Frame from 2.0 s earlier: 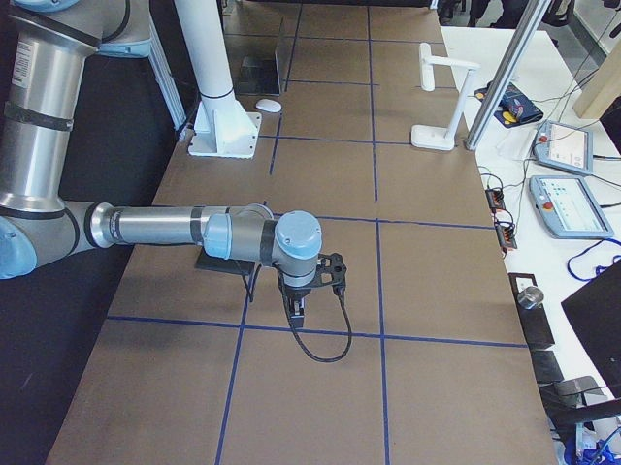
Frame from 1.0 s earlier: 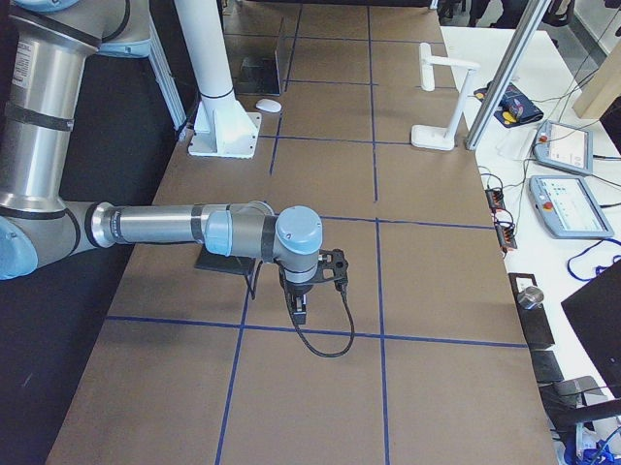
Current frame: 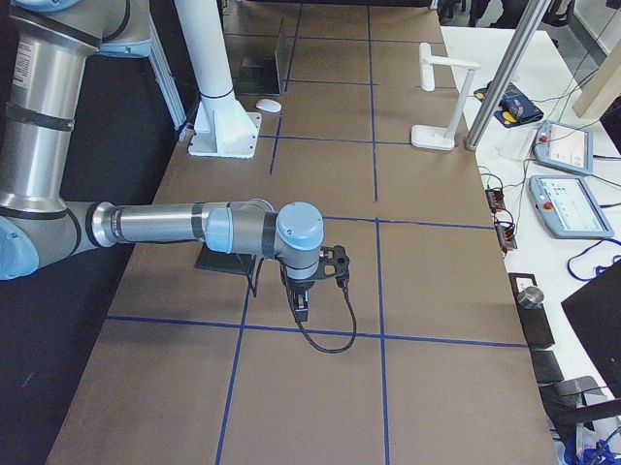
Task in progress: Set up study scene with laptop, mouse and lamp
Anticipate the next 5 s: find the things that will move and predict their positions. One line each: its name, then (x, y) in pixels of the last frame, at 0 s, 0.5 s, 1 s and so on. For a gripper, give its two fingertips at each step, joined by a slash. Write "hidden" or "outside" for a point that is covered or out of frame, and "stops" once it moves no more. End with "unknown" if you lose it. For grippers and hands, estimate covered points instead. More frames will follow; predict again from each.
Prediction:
grey open laptop: (263, 70) (263, 70) (263, 70) (263, 70) (263, 70) (263, 70) (264, 70) (267, 71) (271, 72) (295, 82) (319, 93)
robot's left gripper: outside (344, 9)/(331, 14) (323, 22)/(304, 23) (303, 25)/(283, 23) (291, 31)/(272, 27) (285, 41)/(267, 37) (280, 46)/(273, 44) (281, 44)/(280, 44) (296, 36)/(294, 36) (313, 38)/(311, 38) (334, 50)/(332, 50)

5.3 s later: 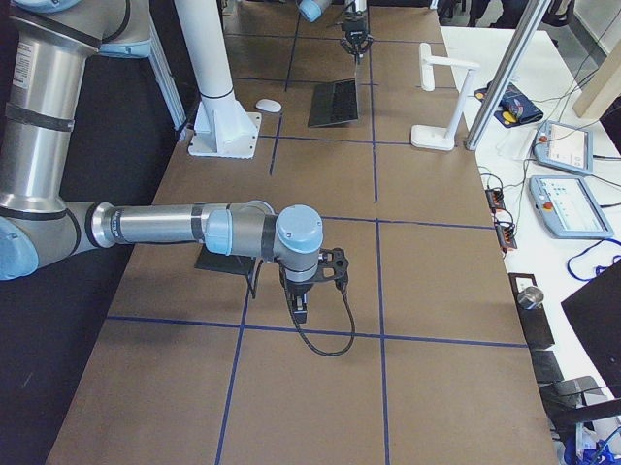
grey open laptop: (336, 100) (354, 109) (373, 118) (377, 121) stops
robot's left gripper: (354, 64)/(353, 64) (377, 78)/(375, 79) (394, 89)/(393, 89) (399, 85)/(390, 87) (393, 67)/(374, 73) (369, 46)/(348, 53) (347, 38)/(331, 46) (332, 32)/(323, 43) stops
robot's right gripper: (295, 283)/(298, 316) (295, 283)/(298, 317) (295, 283)/(298, 317) (295, 283)/(298, 317) (295, 283)/(298, 317) (299, 278)/(304, 311) (302, 264)/(309, 296) (301, 252)/(303, 282) (285, 240)/(283, 267) (259, 242)/(255, 268) (246, 253)/(242, 276)

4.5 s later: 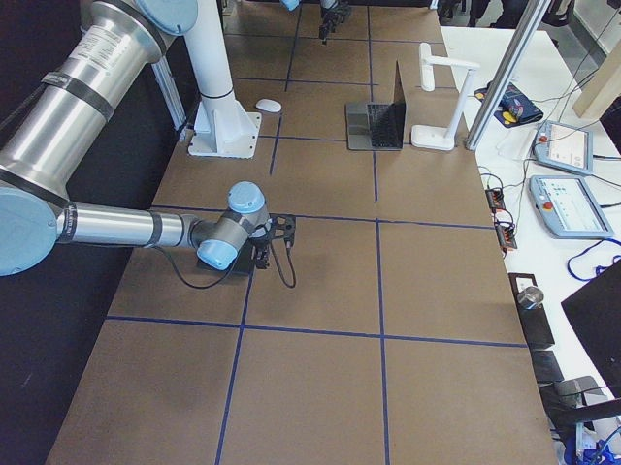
black mouse pad: (226, 258) (226, 258) (226, 258) (233, 251) (242, 241) (270, 225) (304, 207) (338, 190) (373, 172) stops
robot's right gripper: (259, 242)/(255, 268) (246, 253)/(242, 276) (241, 262)/(238, 278) (240, 269)/(240, 269) (257, 253)/(257, 253) (290, 232)/(290, 233) (331, 200)/(331, 200) (372, 184)/(372, 184) (387, 182)/(387, 182) (390, 176)/(389, 178) (392, 169)/(389, 181)

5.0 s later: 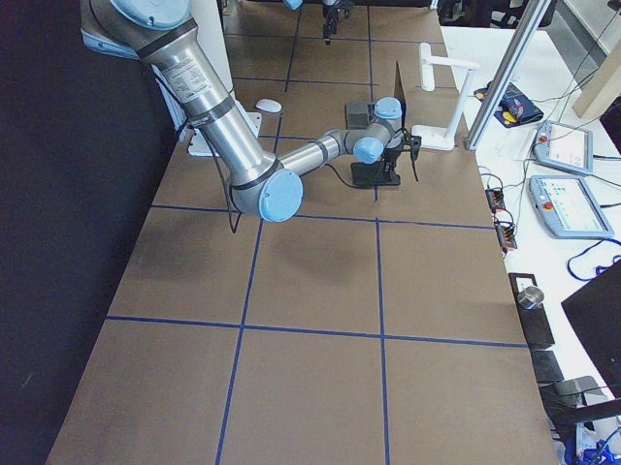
white computer mouse: (269, 106) (269, 106) (269, 106) (269, 106) (269, 106) (269, 106) (269, 106) (277, 104) (290, 101) (302, 99) (321, 113)
robot's left gripper: (331, 35)/(325, 45) (329, 50)/(324, 59) (310, 69)/(304, 78) (287, 82)/(279, 91) (270, 91)/(261, 101) (267, 100)/(258, 110) (267, 104)/(261, 111) (271, 103)/(265, 109) (282, 97)/(277, 104) (299, 96)/(295, 104) (319, 111)/(316, 119)
robot's right gripper: (392, 169)/(389, 181) (392, 174)/(391, 192) (384, 203)/(389, 224) (343, 257)/(352, 284) (310, 289)/(320, 321) (309, 290)/(318, 322) (309, 291)/(318, 322) (310, 289)/(319, 321) (307, 292)/(316, 324) (297, 300)/(303, 332) (297, 299)/(303, 332)

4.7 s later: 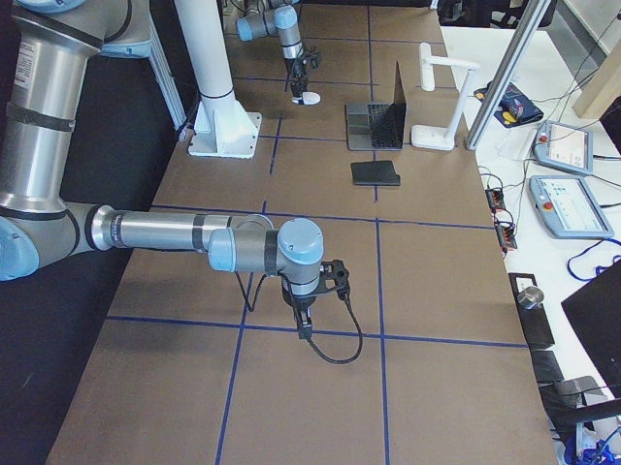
white computer mouse: (307, 98) (328, 120) (349, 143) (363, 160) (364, 167) (365, 173) stops
robot's left gripper: (306, 99)/(302, 106) (327, 119)/(325, 128) (350, 144)/(349, 154) (360, 161)/(360, 171) (360, 168)/(361, 178) (360, 167)/(361, 180) (360, 164)/(360, 178) (355, 150)/(355, 164) (342, 114)/(339, 127) (335, 69)/(327, 80) (345, 29)/(335, 37)

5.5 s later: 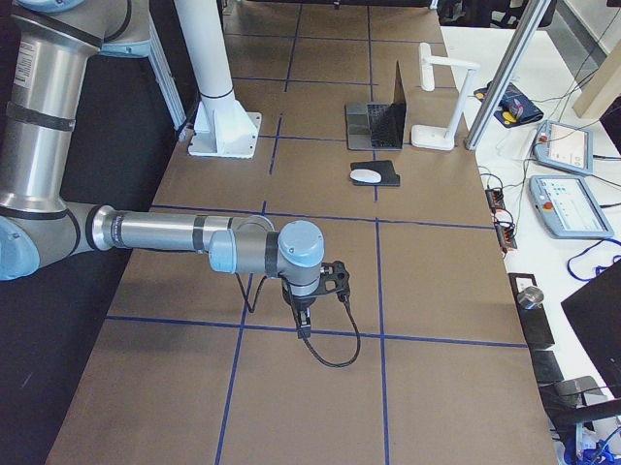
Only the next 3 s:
robot's left gripper: (342, 1)/(334, 9) outside outside outside stops

